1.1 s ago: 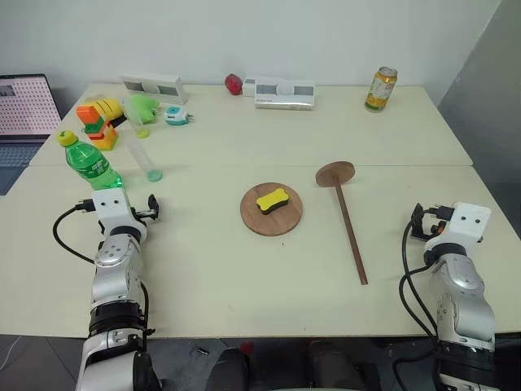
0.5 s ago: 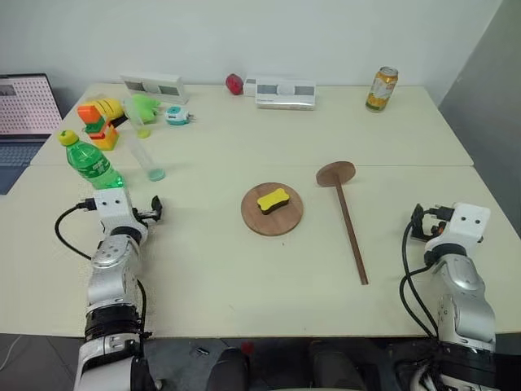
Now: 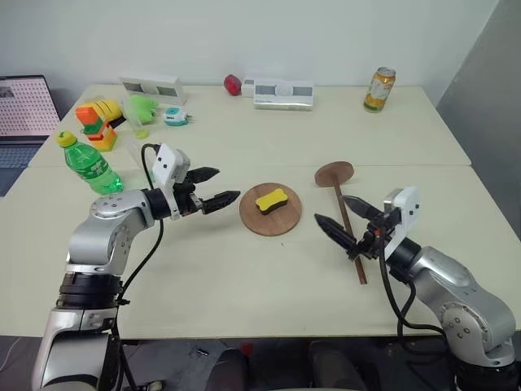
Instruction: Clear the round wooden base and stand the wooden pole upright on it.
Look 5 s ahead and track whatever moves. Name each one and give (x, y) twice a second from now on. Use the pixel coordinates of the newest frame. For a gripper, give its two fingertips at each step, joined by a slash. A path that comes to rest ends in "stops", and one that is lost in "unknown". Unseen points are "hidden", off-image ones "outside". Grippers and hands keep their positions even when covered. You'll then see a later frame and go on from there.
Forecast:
yellow and black sponge: (272, 200) (272, 200) (246, 186) (215, 169) (197, 164) hidden hidden (196, 173) stops
wooden pole with disc top: (343, 212) (343, 212) (343, 212) (343, 212) (343, 212) (343, 212) (343, 212) (343, 212) (343, 210) (325, 178) (275, 107)
left gripper: (220, 170)/(240, 192) (257, 188)/(273, 213) (235, 180)/(252, 194) (204, 166)/(223, 168) (192, 166)/(212, 164) (222, 169)/(239, 187) (252, 180)/(265, 214) (272, 209)/(281, 247) (271, 217)/(282, 255) (262, 223)/(277, 258) (240, 231)/(263, 260)
right gripper: (314, 214)/(341, 196) (295, 223)/(321, 200) (295, 220)/(322, 197) (292, 217)/(319, 194) (294, 215)/(320, 192) (317, 207)/(343, 191) (332, 200)/(354, 191) (322, 201)/(331, 195) (322, 207)/(329, 200) (306, 178)/(312, 172) (256, 107)/(264, 102)

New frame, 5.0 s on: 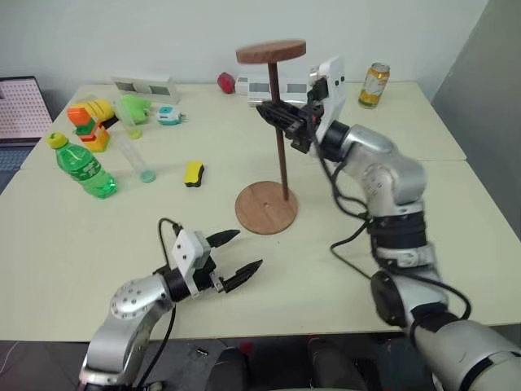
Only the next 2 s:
wooden pole with disc top: (275, 107) (263, 119) (266, 133) (262, 137) (257, 143)
left gripper: (240, 231)/(263, 260) (225, 224)/(256, 248) stops
right gripper: (256, 107)/(264, 102) (247, 110)/(257, 108) (251, 127)/(259, 124) (248, 134)/(257, 130) (244, 144)/(253, 139)

